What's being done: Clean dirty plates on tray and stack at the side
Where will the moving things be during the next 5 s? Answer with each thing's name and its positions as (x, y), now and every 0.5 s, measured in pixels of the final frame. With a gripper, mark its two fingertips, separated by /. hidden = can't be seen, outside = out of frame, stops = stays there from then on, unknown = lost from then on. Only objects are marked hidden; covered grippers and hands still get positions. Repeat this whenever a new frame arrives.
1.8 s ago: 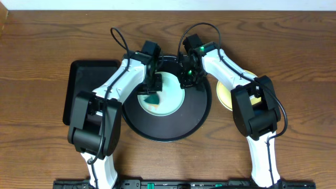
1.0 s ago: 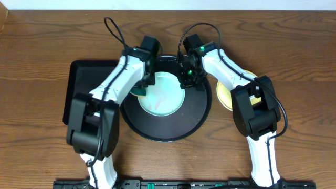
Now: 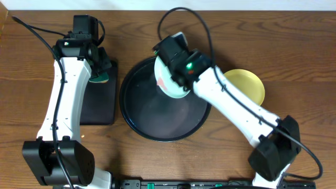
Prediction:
mint green plate: (173, 76) (181, 64) (185, 58) (182, 63) (184, 77) (200, 84) (200, 86) (199, 86) (199, 86) (201, 85) (225, 79)
robot's right gripper: (191, 60)/(191, 60) (194, 51)/(194, 51) (193, 51)/(193, 51) (189, 55)/(189, 55) (200, 61)/(200, 61) (238, 63)/(238, 63) (233, 70)/(242, 72) (219, 77)/(225, 77) (221, 79)/(224, 79) (220, 82)/(220, 82) (250, 78)/(250, 78)

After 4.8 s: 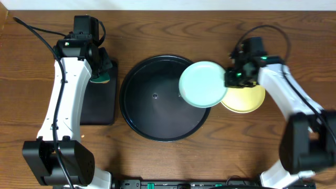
mint green plate: (203, 84) (235, 82) (242, 91) stops
green and yellow sponge: (99, 76) (99, 76) (99, 76) (95, 80) (96, 87) (97, 92) stops
robot's left gripper: (96, 67)/(97, 67) (96, 67)/(97, 67) (96, 67)/(97, 67) (90, 74)/(92, 73) (95, 91)/(100, 89) (81, 77)/(100, 71) (78, 74)/(97, 68) stops
robot's right gripper: (227, 81)/(227, 81) (275, 80)/(275, 80) (263, 91)/(270, 93) (250, 80)/(274, 85) (249, 69)/(275, 76) (261, 58)/(291, 64) (281, 75)/(320, 79) (285, 89)/(327, 92) (264, 91)/(299, 89) (247, 105)/(277, 102) (245, 108)/(274, 105)

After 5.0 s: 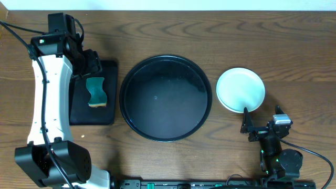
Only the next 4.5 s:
robot's left gripper: (78, 74)/(98, 68) (77, 74)/(98, 68) (81, 63)/(100, 56) (87, 88)/(108, 84) (89, 104)/(110, 102) (86, 105)/(107, 103) (89, 109)/(110, 106) stops

